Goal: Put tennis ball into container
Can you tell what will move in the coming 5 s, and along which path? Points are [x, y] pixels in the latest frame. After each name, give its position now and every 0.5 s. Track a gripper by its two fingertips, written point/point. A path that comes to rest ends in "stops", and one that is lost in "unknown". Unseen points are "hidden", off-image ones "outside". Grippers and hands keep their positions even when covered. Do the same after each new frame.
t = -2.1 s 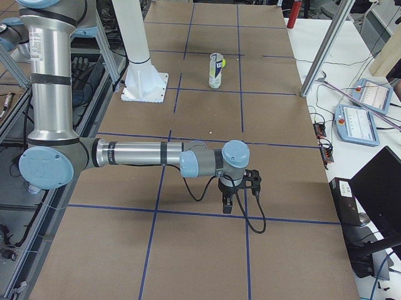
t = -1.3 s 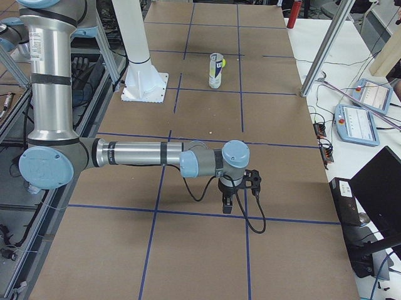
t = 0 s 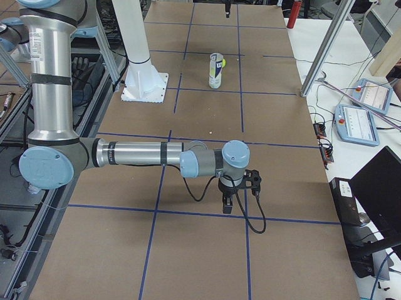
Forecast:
yellow tennis ball: [221, 62] [221, 62] [221, 62] [221, 62] [221, 62] [221, 62] [221, 62] [221, 62] [220, 59] [219, 51] [218, 46]
left gripper: [227, 16]/[227, 18] [225, 31]/[226, 33] [222, 45]/[224, 48] [220, 54]/[222, 58] [217, 58]/[221, 63] [216, 60]/[220, 65] [217, 60]/[221, 65] [217, 61]/[222, 66] [217, 58]/[223, 62] [216, 50]/[223, 54] [216, 45]/[223, 49]

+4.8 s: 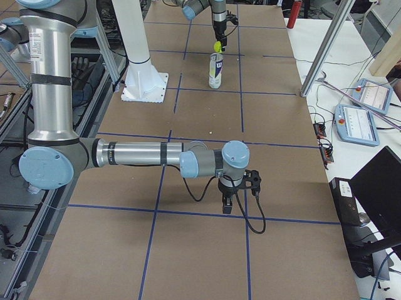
yellow tennis ball: [219, 47] [218, 45] [218, 44] [217, 46] [217, 49] [217, 51] [217, 55] [216, 58] stops
left gripper: [216, 46]/[223, 50] [215, 43]/[223, 48] [214, 43]/[224, 47] [214, 45]/[223, 50] [213, 48]/[223, 52] [214, 49]/[224, 53] [219, 45]/[225, 49] [223, 42]/[227, 44] [227, 39]/[229, 41] outside outside

